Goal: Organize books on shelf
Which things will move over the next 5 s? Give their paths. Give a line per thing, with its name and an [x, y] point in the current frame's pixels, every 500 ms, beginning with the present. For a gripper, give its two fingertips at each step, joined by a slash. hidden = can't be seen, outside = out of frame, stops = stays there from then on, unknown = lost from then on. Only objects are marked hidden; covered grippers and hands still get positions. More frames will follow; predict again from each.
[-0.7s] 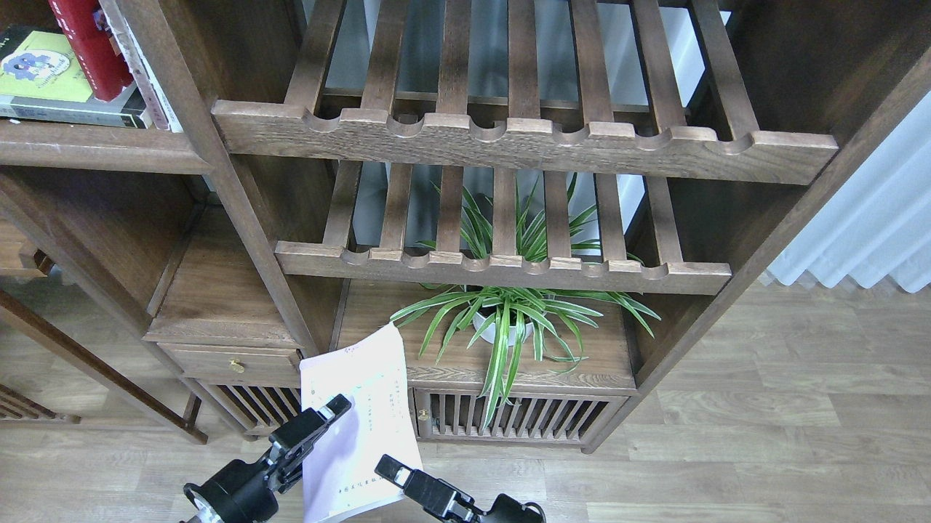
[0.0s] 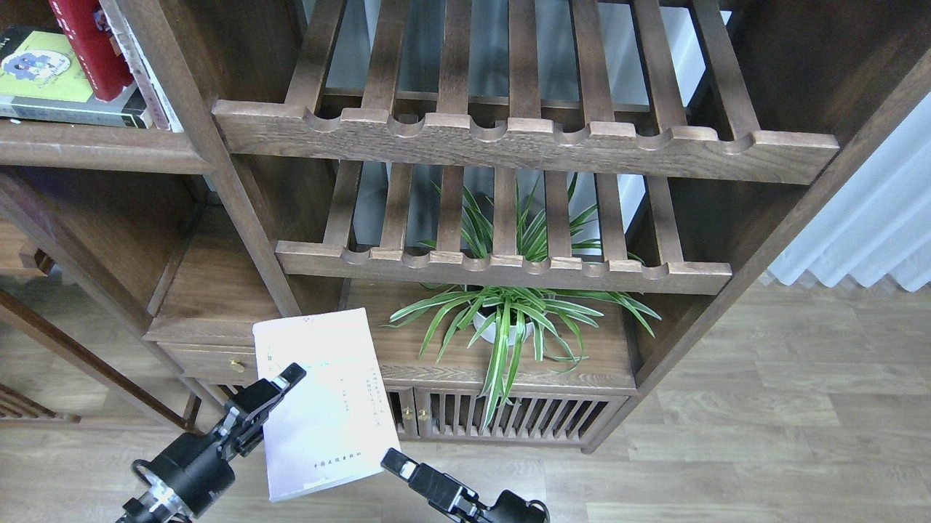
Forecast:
white paperback book: [324, 404] [189, 302] [54, 199] hidden hidden [3, 13] hidden hidden [55, 13] hidden hidden
robot's left gripper: [297, 361]/[301, 364] [127, 234]/[133, 238] outside outside outside outside outside outside outside outside outside
robot's right gripper: [418, 419]/[376, 486] [441, 390]/[395, 450] [450, 392]/[404, 451] [450, 396]/[405, 454] [454, 394]/[408, 452] [455, 393]/[409, 451] [465, 386]/[417, 441] [465, 386]/[418, 441] [466, 386]/[418, 441] [479, 373]/[429, 425] [487, 354]/[435, 404]

